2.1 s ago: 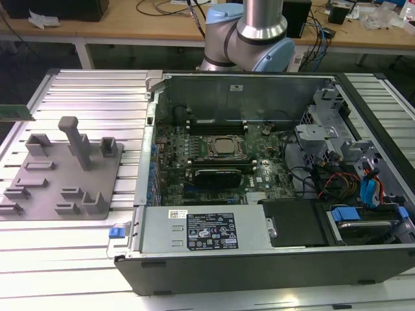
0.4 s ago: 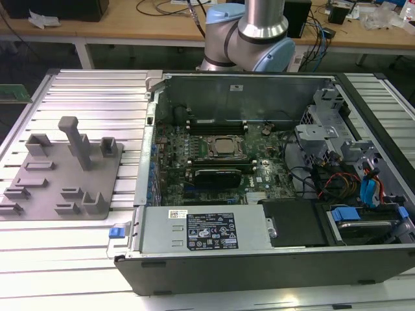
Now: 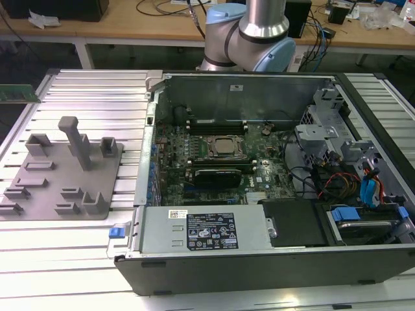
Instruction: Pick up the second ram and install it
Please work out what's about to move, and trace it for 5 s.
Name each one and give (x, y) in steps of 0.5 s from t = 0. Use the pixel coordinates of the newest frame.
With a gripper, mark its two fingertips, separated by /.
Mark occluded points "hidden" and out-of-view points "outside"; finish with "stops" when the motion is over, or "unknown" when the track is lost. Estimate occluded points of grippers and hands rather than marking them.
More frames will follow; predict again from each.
green RAM stick: (16, 93) (21, 93) (27, 94) (33, 94) (53, 94) (73, 94) (93, 94) (110, 94) (126, 95) (141, 95) (159, 96)
gripper: outside outside (8, 108)/(8, 108) (23, 108)/(23, 108) (42, 108)/(42, 108) (64, 108)/(64, 108) (84, 107)/(84, 107) (100, 107)/(100, 107) (116, 107)/(116, 107) (132, 107)/(132, 107) (151, 107)/(151, 107)

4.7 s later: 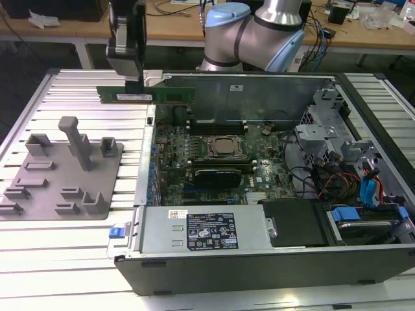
green RAM stick: (147, 95) (168, 96) (183, 98) (195, 102) (203, 104) (210, 108) (219, 114) (222, 119) (225, 123) (226, 126) (226, 127)
gripper: (138, 107)/(138, 107) (158, 107)/(158, 107) (173, 109)/(173, 109) (183, 112)/(183, 112) (193, 115)/(193, 115) (200, 117)/(200, 117) (208, 123)/(208, 123) (212, 127)/(212, 127) (214, 130)/(214, 130) (217, 135)/(217, 135) (217, 135)/(217, 135)

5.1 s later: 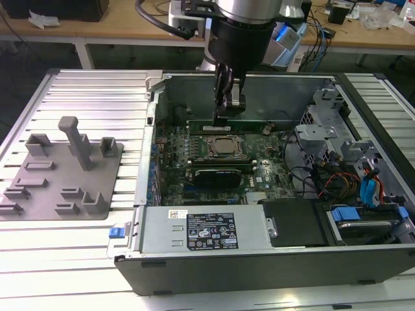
green RAM stick: (226, 127) (225, 125) (224, 123) (223, 122) (222, 122) (222, 126) (222, 129) (222, 130) (221, 132) stops

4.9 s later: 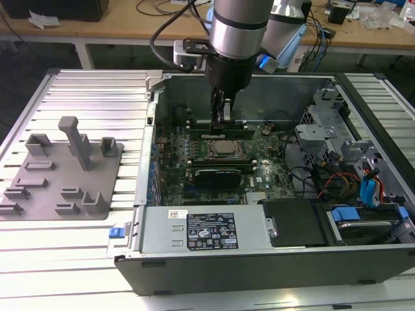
green RAM stick: (221, 135) (221, 135) (221, 136) (221, 137) (221, 140) (221, 143) (221, 147) (221, 149) (222, 152) stops
gripper: (213, 141)/(213, 141) (213, 142)/(213, 142) (213, 142)/(213, 142) (213, 143)/(213, 143) (213, 145)/(213, 145) (213, 149)/(213, 149) (212, 152)/(212, 152) (212, 155)/(212, 155) stops

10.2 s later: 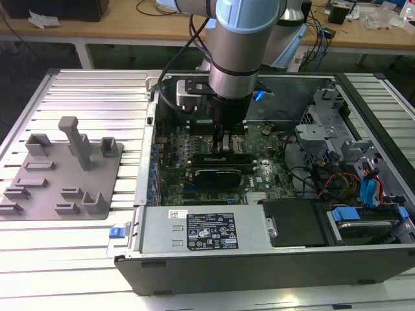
gripper: (215, 164)/(215, 164) (214, 164)/(214, 164) (214, 165)/(214, 165) (214, 166)/(214, 166) (214, 167)/(214, 167) (214, 165)/(214, 168) (215, 158)/(215, 161) (226, 158)/(226, 160) stops

